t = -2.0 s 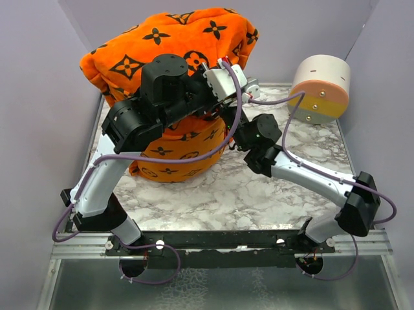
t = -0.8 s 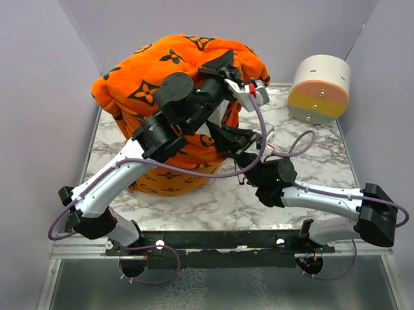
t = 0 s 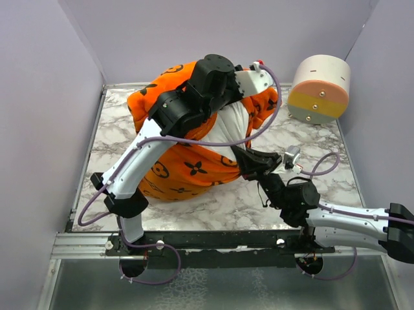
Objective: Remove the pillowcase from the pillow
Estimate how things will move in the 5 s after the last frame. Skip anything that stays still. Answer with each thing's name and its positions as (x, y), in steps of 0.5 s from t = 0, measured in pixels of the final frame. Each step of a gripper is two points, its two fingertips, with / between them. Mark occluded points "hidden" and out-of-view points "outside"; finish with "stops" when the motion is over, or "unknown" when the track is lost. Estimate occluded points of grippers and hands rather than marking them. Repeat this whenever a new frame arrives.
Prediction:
orange patterned pillowcase: (194, 129) (180, 130) (180, 132) (179, 132) (178, 132) (176, 132) (168, 131) (172, 132) (175, 135) stops
white pillow: (193, 136) (184, 137) (185, 138) (184, 138) (183, 138) (182, 138) (175, 137) (179, 139) stops
robot's left gripper: (227, 78)/(229, 84) (210, 89)/(211, 90) (214, 95)/(215, 96) (216, 98)/(217, 99) (216, 100)/(217, 101) (213, 96)/(213, 97) (216, 83)/(217, 85) (217, 79)/(218, 80) (220, 81)/(222, 82) (216, 79)/(226, 96) (223, 97)/(224, 99)
robot's right gripper: (232, 146)/(233, 145) (223, 150)/(235, 142) (217, 125)/(236, 123) (216, 105)/(241, 105) (213, 111)/(234, 115) (207, 109)/(208, 110) (192, 114)/(193, 113) (194, 127)/(196, 126) (220, 140)/(221, 139) (193, 149)/(194, 148) (177, 146)/(178, 145)

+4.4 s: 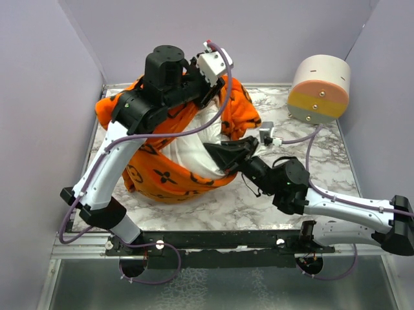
orange patterned pillowcase: (177, 137) (175, 136) (172, 135) (169, 134) (167, 136) (166, 134) (171, 128) (171, 120) (173, 119) (178, 121) (182, 129)
white pillow: (180, 142) (181, 139) (183, 137) (183, 134) (184, 136) (179, 134) (176, 130) (177, 127) (179, 127) (184, 124) (191, 126)
robot's left gripper: (214, 78)/(222, 88) (223, 96)/(225, 101) (205, 87)/(205, 88) (196, 78)/(197, 79) (200, 79)/(201, 80) (196, 78)/(199, 80) (162, 57)/(186, 80) (160, 74)/(177, 93) (164, 71)/(168, 76) (156, 50)/(158, 52) (156, 48)/(158, 50)
robot's right gripper: (203, 145)/(204, 144) (181, 148)/(182, 146) (189, 171)/(190, 169) (217, 204)/(222, 192) (207, 166)/(226, 137) (169, 129)/(192, 109) (188, 113)/(189, 112) (188, 108)/(189, 108) (193, 112)/(194, 111) (203, 119)/(204, 118) (233, 134)/(233, 133)

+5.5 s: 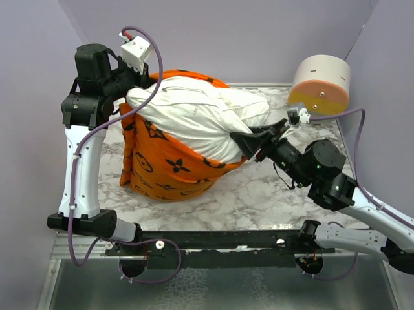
orange patterned pillowcase: (178, 139) (177, 139) (180, 137) (184, 133) (184, 129) (184, 132) (189, 122) (194, 111) (194, 111) (199, 114) (201, 117)
white pillow: (191, 130) (186, 130) (189, 128) (193, 123) (196, 119) (196, 121) (199, 110) (203, 97) (202, 96) (207, 99) (209, 104)
robot's left gripper: (152, 80)/(154, 82) (156, 83)/(157, 83) (147, 74)/(165, 84) (127, 53)/(154, 67) (116, 44)/(146, 54) (177, 27)/(190, 43) (128, 44)/(155, 63) (142, 74)/(160, 90) (141, 68)/(159, 84) (144, 77)/(160, 90) (147, 70)/(159, 86)
robot's right gripper: (234, 131)/(241, 127) (191, 124)/(205, 90) (166, 119)/(171, 105) (198, 90)/(199, 88) (202, 82)/(204, 80) (197, 88)/(198, 86) (223, 61)/(224, 60) (216, 45)/(218, 43) (213, 40)/(215, 39) (213, 49)/(214, 47) (212, 64)/(213, 62)

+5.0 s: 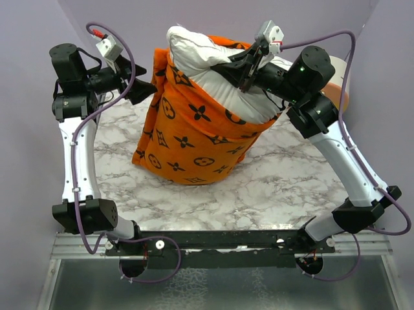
orange patterned pillowcase: (201, 118) (201, 118) (201, 119) (200, 123) (199, 132) (197, 142) (204, 118) (193, 128) (191, 130) stops
white pillow: (210, 105) (210, 105) (209, 107) (209, 106) (208, 107) (206, 110) (213, 96) (201, 105) (201, 101) stops
robot's left gripper: (148, 70)/(159, 87) (146, 73)/(160, 93) (158, 61)/(171, 74) (160, 78)/(161, 78) (157, 100)/(158, 100) (152, 117)/(153, 119) (141, 60)/(161, 89) (151, 41)/(168, 65) (167, 56)/(171, 61) (155, 41)/(157, 42) (152, 44)/(153, 45)
robot's right gripper: (212, 64)/(213, 63) (211, 65)/(212, 63) (209, 69)/(210, 67) (213, 67)/(214, 65) (217, 57)/(218, 56) (218, 57)/(220, 56) (219, 48)/(221, 47) (178, 73)/(179, 72) (168, 88)/(177, 70) (237, 118)/(252, 103) (241, 127)/(255, 123)

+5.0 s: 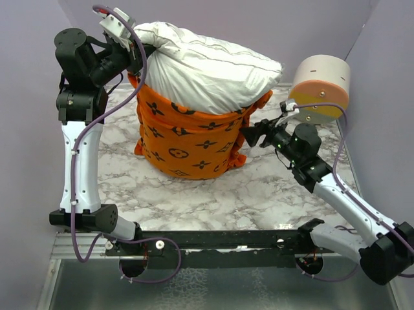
orange patterned pillowcase: (191, 132) (191, 132) (191, 134) (191, 138) (189, 132) (189, 130) (189, 131) (180, 137) (182, 139) (184, 139) (185, 135)
white pillow: (199, 98) (199, 98) (199, 99) (198, 105) (194, 96) (193, 94) (193, 94) (188, 101) (191, 103) (195, 107) (197, 109)
robot's left gripper: (152, 44)/(153, 45) (150, 48)/(151, 49) (147, 46)/(149, 47) (148, 48)/(149, 48) (134, 44)/(135, 45) (133, 44)/(135, 45) (133, 44)/(134, 45) (141, 35)/(142, 35) (147, 44)/(148, 44) (167, 52)/(168, 53) (150, 44)/(173, 66)
robot's right gripper: (240, 128)/(254, 124) (237, 125)/(242, 120) (244, 130)/(245, 130) (242, 150)/(242, 150) (244, 125)/(255, 121) (241, 102)/(251, 103) (241, 98)/(242, 98) (232, 137)/(233, 137) (253, 94)/(268, 85) (180, 70)/(198, 50) (185, 79)/(186, 78)

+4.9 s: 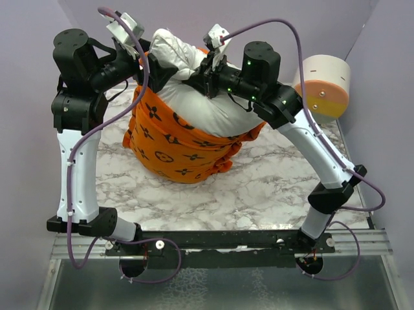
orange patterned pillowcase: (185, 136) (186, 130) (182, 130) (180, 132) (184, 134) (207, 123) (216, 121) (200, 127) (203, 135) (208, 143) (205, 147)
white pillow: (195, 108) (202, 112) (200, 116) (198, 118) (204, 115) (230, 107) (242, 104) (218, 101) (213, 106) (218, 116) (213, 122)
robot's left gripper: (154, 45)/(177, 66) (118, 87)/(135, 101) (135, 93)/(147, 112) (143, 107)/(143, 108) (144, 118)/(144, 119) (141, 123)/(141, 124) (123, 119)/(132, 134) (151, 92)/(162, 113) (143, 58)/(160, 77) (151, 65)/(163, 87) (167, 84)/(173, 110)
robot's right gripper: (184, 78)/(185, 77) (205, 87)/(205, 85) (200, 99)/(200, 97) (201, 101)/(201, 99) (226, 82)/(227, 81) (252, 75)/(253, 75) (272, 59)/(273, 58) (219, 51)/(219, 50) (223, 45)/(223, 44) (228, 77)/(228, 76) (213, 87)/(213, 86)

